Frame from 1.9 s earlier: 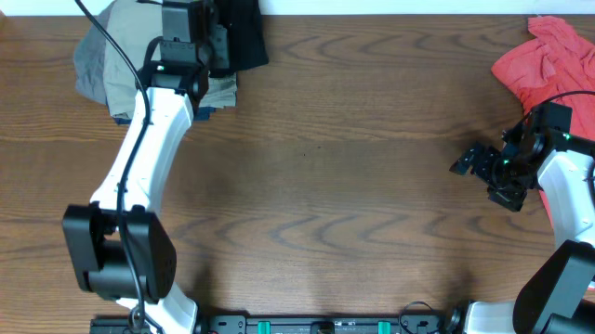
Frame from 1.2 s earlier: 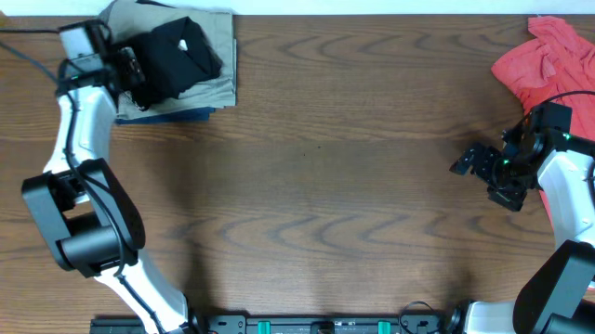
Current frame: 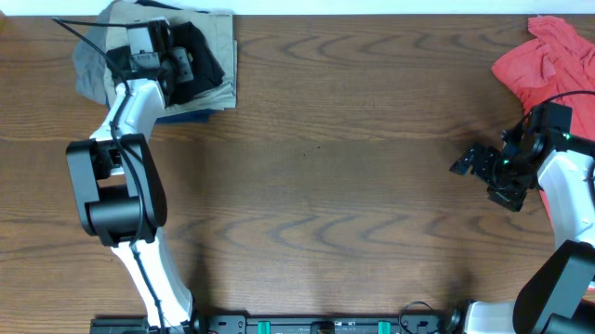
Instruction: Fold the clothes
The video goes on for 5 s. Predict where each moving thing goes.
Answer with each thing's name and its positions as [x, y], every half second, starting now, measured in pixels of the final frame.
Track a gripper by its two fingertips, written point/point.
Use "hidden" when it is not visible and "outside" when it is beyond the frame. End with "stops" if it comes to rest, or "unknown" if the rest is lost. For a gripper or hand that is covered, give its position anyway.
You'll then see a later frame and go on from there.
left gripper: [171, 50]/[188, 56] [125, 23]/[154, 22] [141, 68]/[156, 79] [163, 89]/[178, 100] [184, 109]/[199, 121] [253, 190]/[262, 202] [254, 190]/[264, 202] [219, 210]/[260, 224] [177, 205]/[228, 211] [164, 191]/[215, 193] [166, 189]/[217, 191]

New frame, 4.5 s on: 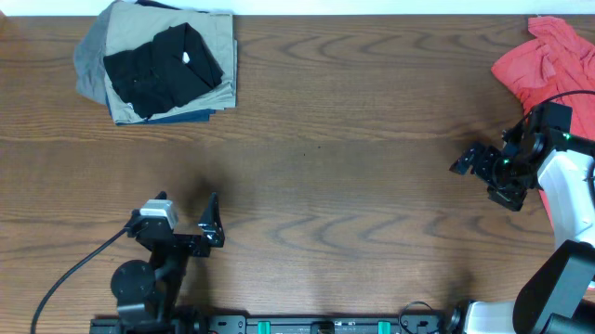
right gripper: [452, 170]/[490, 197] [452, 170]/[490, 197] [452, 170]/[490, 197] [452, 170]/[490, 197] [453, 167]/[491, 194] [454, 165]/[492, 191] [454, 156]/[493, 174] [446, 176]/[495, 176] [423, 181]/[476, 172] [420, 188]/[474, 179] [422, 189]/[477, 180]

